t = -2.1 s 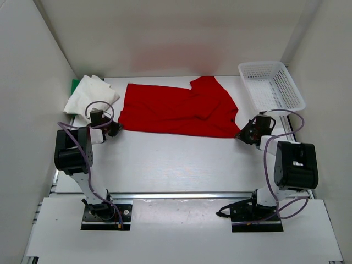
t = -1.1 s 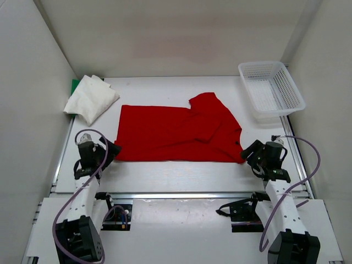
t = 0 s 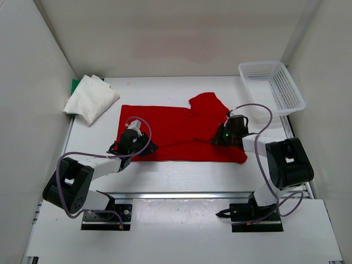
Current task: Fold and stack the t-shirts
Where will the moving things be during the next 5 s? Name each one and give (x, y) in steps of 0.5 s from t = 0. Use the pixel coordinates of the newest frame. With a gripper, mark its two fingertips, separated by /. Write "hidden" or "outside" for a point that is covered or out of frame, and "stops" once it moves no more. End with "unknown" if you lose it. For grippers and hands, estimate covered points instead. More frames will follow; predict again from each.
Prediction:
robot's left gripper: (154, 147)/(158, 146) (152, 151)/(156, 149) (159, 149)/(163, 148) (157, 153)/(161, 152) (145, 131)/(149, 128) (121, 109)/(127, 105) (117, 111)/(123, 107) (118, 108)/(124, 105) (118, 111)/(124, 109) (122, 110)/(122, 110) (122, 112)/(122, 112)
robot's right gripper: (212, 142)/(212, 142) (203, 129)/(203, 129) (200, 133)/(200, 133) (197, 155)/(197, 155) (195, 140)/(197, 140) (193, 151)/(194, 151) (193, 152)/(193, 152) (199, 135)/(200, 135) (199, 133)/(200, 133) (201, 129)/(202, 129) (216, 100)/(220, 101)

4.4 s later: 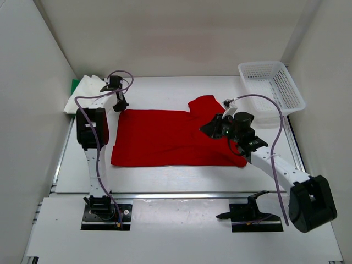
red t-shirt: (180, 136) (180, 136) (180, 136) (180, 136) (180, 136) (180, 137) (179, 138) (179, 143) (179, 145) stops
robot's left gripper: (122, 110)/(122, 110) (121, 113)/(122, 112) (124, 112)/(124, 112) (124, 112)/(124, 112) (124, 112)/(124, 112) (125, 115)/(125, 114) (120, 111)/(120, 111) (118, 119)/(118, 119) (116, 127)/(116, 127) (113, 120)/(113, 120) (117, 138)/(119, 136)
robot's right gripper: (201, 129)/(202, 129) (214, 103)/(217, 104) (214, 92)/(218, 93) (208, 97)/(211, 98) (209, 95)/(209, 95) (214, 98)/(214, 98) (221, 119)/(221, 119) (224, 130)/(224, 130) (226, 150)/(226, 150) (234, 147)/(234, 147) (233, 156)/(234, 156)

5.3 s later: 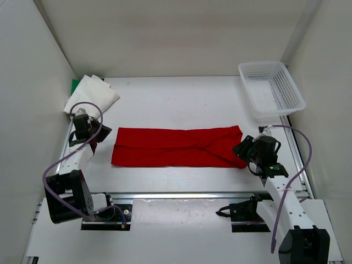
red t-shirt: (179, 147) (179, 147) (179, 147) (179, 147) (179, 147) (179, 147) (179, 147) (179, 147) (181, 147) (183, 147) (181, 139)
robot's left gripper: (109, 130)/(111, 128) (147, 133)/(149, 133) (152, 144)/(153, 143) (153, 141)/(155, 140) (158, 141)/(159, 140) (160, 147)/(162, 147) (162, 142)/(163, 142) (160, 136)/(161, 136) (142, 139)/(142, 138) (143, 125)/(144, 123) (153, 137)/(155, 136)
robot's right gripper: (232, 149)/(235, 150) (209, 137)/(211, 138) (207, 144)/(207, 144) (200, 160)/(200, 160) (207, 151)/(212, 152) (205, 154)/(205, 154) (200, 164)/(204, 165) (222, 137)/(222, 137) (236, 134)/(236, 134) (226, 129)/(228, 129) (201, 121)/(201, 121)

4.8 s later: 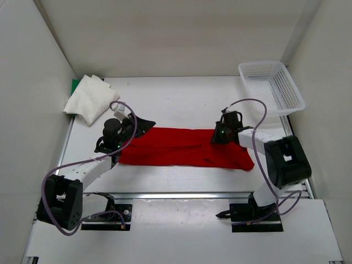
red t-shirt: (185, 147) (175, 127) (170, 116) (170, 116) (175, 119) (190, 129) (189, 129) (187, 130) (187, 131) (187, 131) (188, 134)
robot's left gripper: (153, 123)/(154, 122) (149, 140)/(152, 138) (138, 143)/(147, 139) (139, 143)/(144, 141) (143, 147)/(149, 145) (151, 162)/(159, 161) (161, 170)/(163, 170) (162, 175)/(165, 175) (157, 171)/(169, 172) (161, 177)/(167, 178) (162, 180)/(163, 181)
robot's right gripper: (212, 141)/(212, 141) (183, 98)/(183, 98) (170, 122)/(174, 121) (156, 148)/(161, 149) (175, 151)/(175, 151) (209, 148)/(215, 150) (207, 132)/(208, 132) (199, 126)/(202, 127) (209, 165)/(214, 166) (209, 173)/(209, 173) (206, 183)/(206, 183)

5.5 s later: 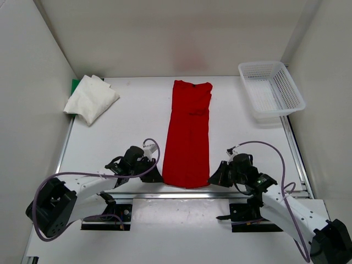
red t-shirt: (188, 135) (190, 122) (191, 115) (191, 114) (191, 114) (190, 112) (189, 108) (189, 107) (189, 107) (189, 107) (186, 115)
robot's left gripper: (163, 179)/(163, 179) (168, 137)/(168, 137) (173, 116)/(174, 116) (168, 115)/(171, 113) (177, 119)/(180, 117) (179, 142)/(181, 141) (177, 147)/(179, 146) (160, 136)/(165, 133) (160, 132)/(166, 128) (165, 131)/(168, 129) (166, 135)/(166, 135)
robot's right gripper: (209, 182)/(209, 182) (212, 135)/(212, 135) (214, 118)/(214, 118) (213, 116)/(214, 117) (205, 108)/(205, 108) (191, 123)/(191, 123) (189, 99)/(189, 99) (202, 125)/(202, 125) (204, 132)/(206, 133) (206, 134)/(209, 135) (207, 139)/(207, 139)

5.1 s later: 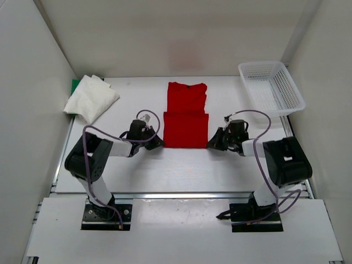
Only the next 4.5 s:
red t-shirt: (186, 116) (179, 144) (183, 126) (180, 118) (177, 117) (177, 119) (174, 127) stops
robot's left gripper: (164, 143)/(164, 143) (155, 169)/(155, 169) (162, 115)/(162, 115) (156, 108)/(157, 108) (147, 104)/(152, 100) (167, 132)/(171, 130) (164, 135)/(167, 133) (157, 136)/(160, 134) (157, 134)/(160, 132) (161, 108)/(164, 106)
robot's right gripper: (207, 146)/(207, 146) (204, 176)/(204, 176) (211, 118)/(211, 118) (202, 102)/(202, 102) (202, 101)/(202, 101) (190, 121)/(190, 121) (187, 124)/(187, 124) (168, 115)/(168, 115) (169, 111)/(170, 112) (181, 106)/(181, 106)

